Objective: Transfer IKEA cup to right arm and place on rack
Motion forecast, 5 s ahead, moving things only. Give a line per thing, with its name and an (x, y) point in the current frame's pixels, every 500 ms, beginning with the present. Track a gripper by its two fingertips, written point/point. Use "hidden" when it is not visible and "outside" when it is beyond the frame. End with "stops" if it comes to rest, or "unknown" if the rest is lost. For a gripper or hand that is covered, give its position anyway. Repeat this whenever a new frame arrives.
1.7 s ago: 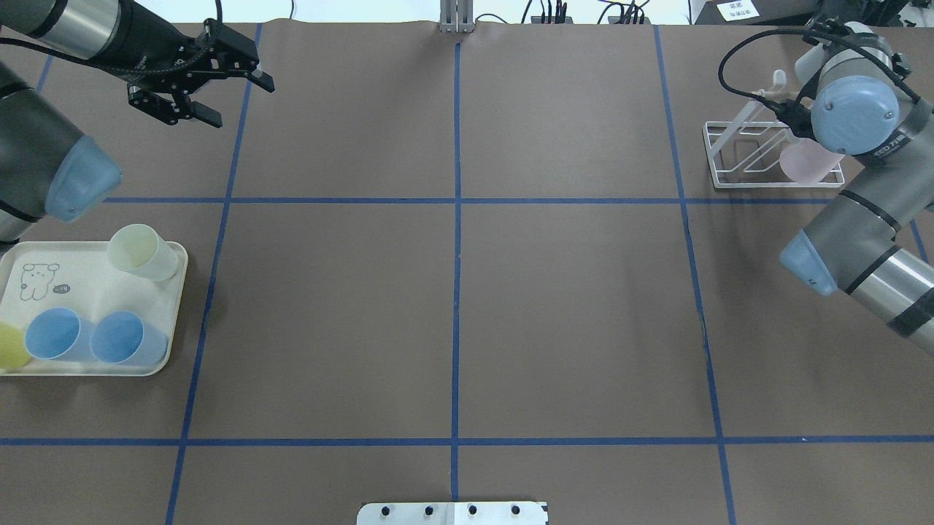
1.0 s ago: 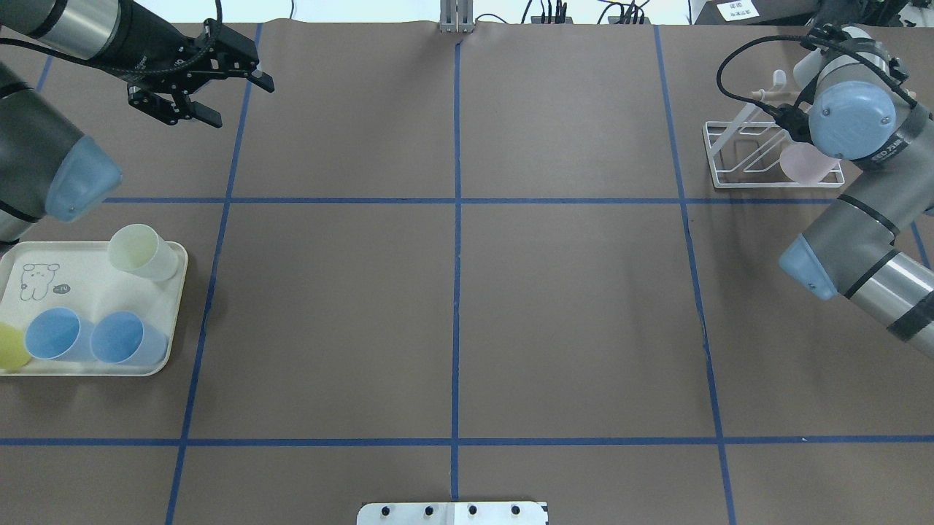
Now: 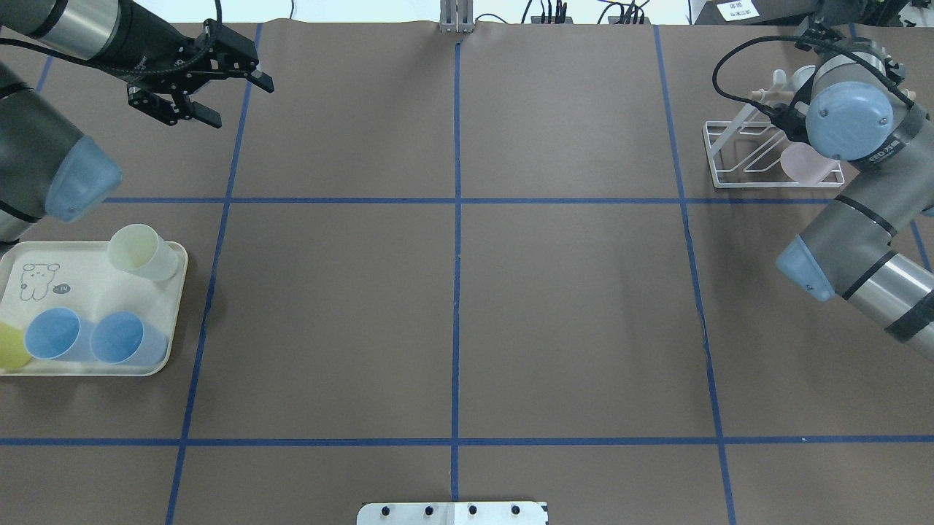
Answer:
white cup: (143, 252) (143, 252) (143, 252) (143, 252) (143, 252) (143, 252) (141, 252) (139, 251) (142, 211) (180, 134) (257, 74)
robot's left gripper: (222, 119)/(269, 87) (211, 117)/(258, 88) (132, 127)/(180, 112) (46, 169)/(98, 167) (23, 227)/(80, 229) (64, 251)/(119, 252) (100, 253)/(125, 253) (113, 254)/(115, 254) (94, 215)/(96, 215) (140, 138)/(141, 137) (221, 83)/(222, 82)
robot's right gripper: (873, 51)/(822, 25) (850, 45)/(807, 7) (796, 75)/(788, 17) (723, 111)/(752, 53) (655, 163)/(694, 122) (626, 178)/(666, 140) (624, 176)/(665, 137) (621, 176)/(663, 137) (604, 161)/(647, 119) (556, 150)/(598, 104) (505, 148)/(546, 103)

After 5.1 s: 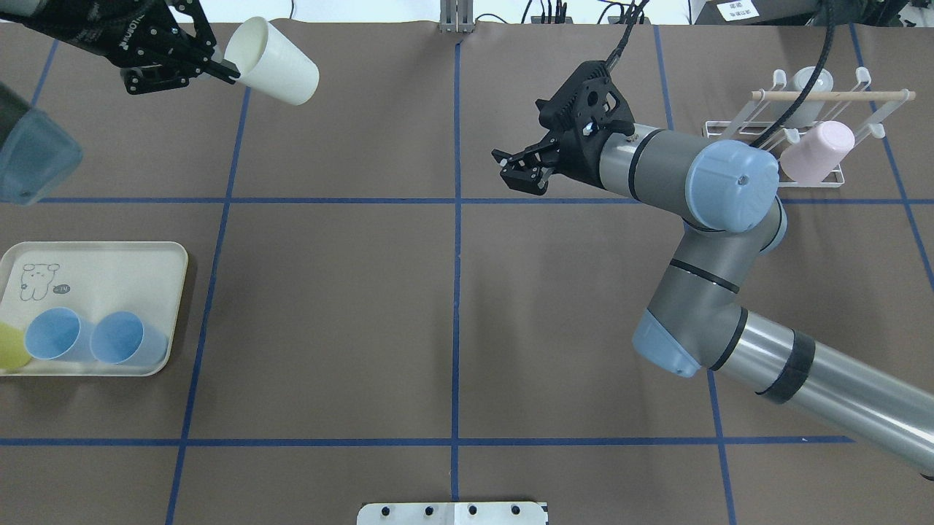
white cup: (273, 61) (326, 81) (380, 101) (408, 112) (413, 115) (414, 116) stops
robot's left gripper: (237, 75)/(238, 74) (318, 95)/(318, 94) (360, 121)/(361, 120) (372, 131)/(373, 130) (376, 135)/(377, 133) stops
robot's right gripper: (495, 155)/(535, 109) (465, 174)/(501, 122) (425, 183)/(459, 124) (413, 183)/(447, 121) (413, 179)/(447, 117) (420, 183)/(453, 121) (417, 175)/(450, 111) stops

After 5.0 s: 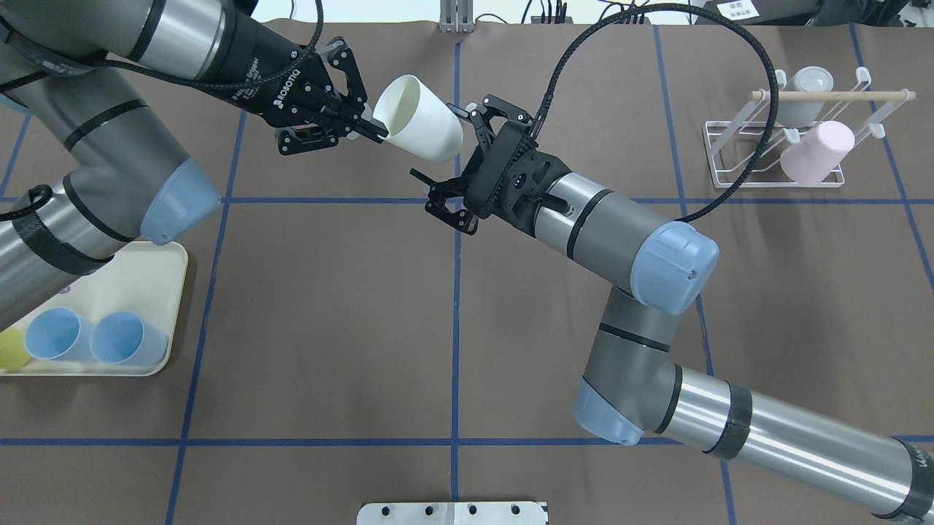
white cup: (419, 120) (422, 119) (425, 118) (441, 116) (488, 105) (575, 87) (670, 89) (765, 91) (790, 97) (800, 102) (809, 108)
robot's left gripper: (382, 133)/(383, 132) (382, 134)/(383, 132) (369, 146)/(392, 115) (336, 149)/(379, 92) (275, 161)/(316, 119) (243, 171)/(284, 136) stops
robot's right gripper: (414, 170)/(445, 112) (421, 160)/(449, 109) (426, 154)/(452, 110) (440, 156)/(465, 114) (497, 143)/(521, 102) (591, 118)/(608, 72) (713, 94)/(708, 49) (819, 79)/(788, 47) (870, 86)/(828, 64) (857, 97)/(815, 78) (849, 104)/(807, 85)

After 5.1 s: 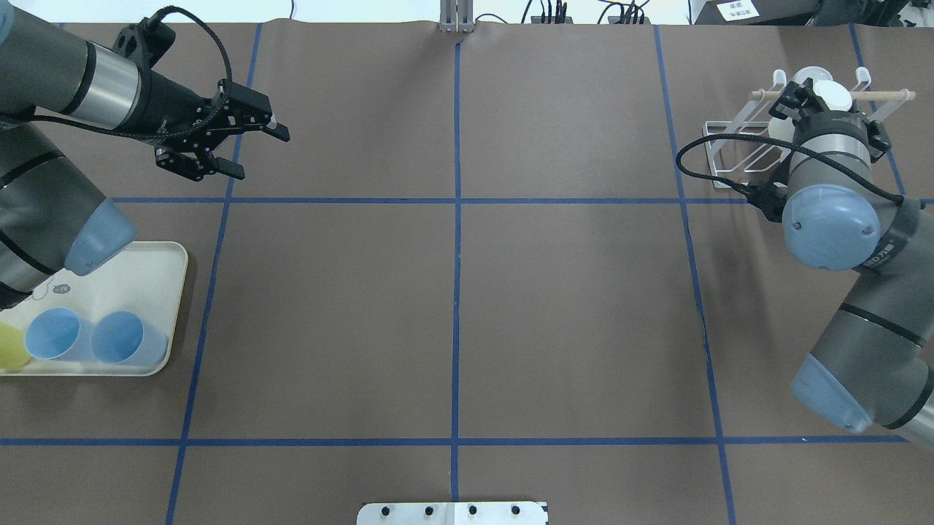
white cup: (811, 109) (807, 113) (805, 117) (801, 121) (777, 149) stops
robot's left gripper: (245, 170)/(286, 136) (245, 170)/(286, 136) (245, 170)/(286, 136) (246, 170)/(286, 136) (246, 170)/(286, 136) (244, 170)/(284, 136) (207, 166)/(248, 138) (142, 187)/(184, 172) (68, 232)/(115, 230) outside/(6, 279) outside
robot's right gripper: (848, 105)/(806, 86) (844, 108)/(803, 90) (842, 111)/(801, 93) (837, 112)/(796, 95) (845, 119)/(786, 94) (828, 116)/(774, 86) (775, 150)/(756, 97) (695, 182)/(725, 127) (633, 185)/(680, 146) (600, 196)/(649, 165) (583, 208)/(631, 177)

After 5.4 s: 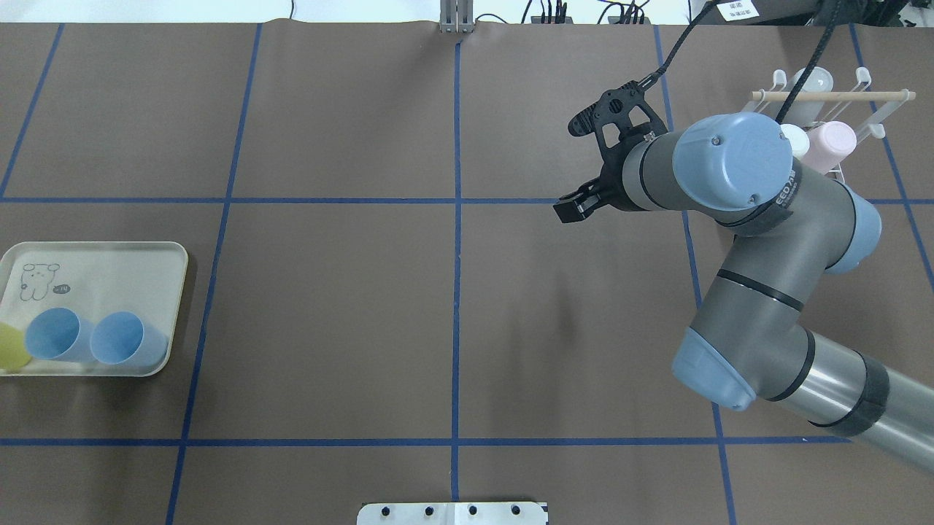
yellow cup: (3, 344) (3, 344) (3, 344) (3, 344) (3, 344) (4, 342) (4, 326) (25, 221) (81, 117) (178, 52) (300, 90)
robot's left gripper: outside outside outside outside outside outside outside outside (34, 117)/(35, 117) (130, 55)/(131, 54) (267, 96)/(268, 95)
robot's right gripper: (566, 204)/(615, 172) (563, 203)/(612, 170) (562, 204)/(612, 171) (561, 207)/(610, 175) (560, 209)/(609, 176) (558, 208)/(607, 176) (545, 201)/(595, 168) (528, 166)/(580, 132) (501, 137)/(550, 105) (468, 133)/(511, 88) (415, 166)/(454, 113)

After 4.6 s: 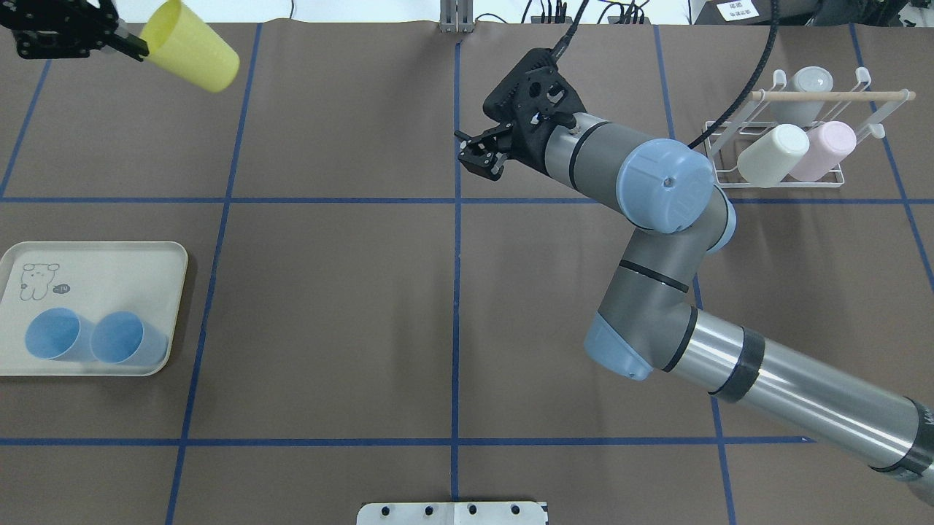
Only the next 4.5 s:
yellow cup: (190, 47) (314, 96) (346, 114) (361, 125) (371, 133) (381, 141) (384, 143) (386, 145) (395, 147) (400, 149)
robot's left gripper: (147, 55)/(147, 54) (276, 103)/(277, 102) (305, 124)/(306, 123) (320, 134)/(321, 133) (331, 144)/(332, 142) (339, 148)/(340, 147) (342, 152)/(343, 151) (344, 154)/(345, 153) (343, 155)/(353, 146) (313, 166)/(365, 116)
robot's right gripper: (460, 137)/(503, 90) (412, 168)/(450, 115) (397, 177)/(436, 121) (387, 188)/(425, 130) (379, 185)/(416, 125) (376, 185)/(411, 127) (375, 181)/(406, 131) (376, 182)/(405, 134) (389, 184)/(414, 144) (399, 185)/(423, 145)

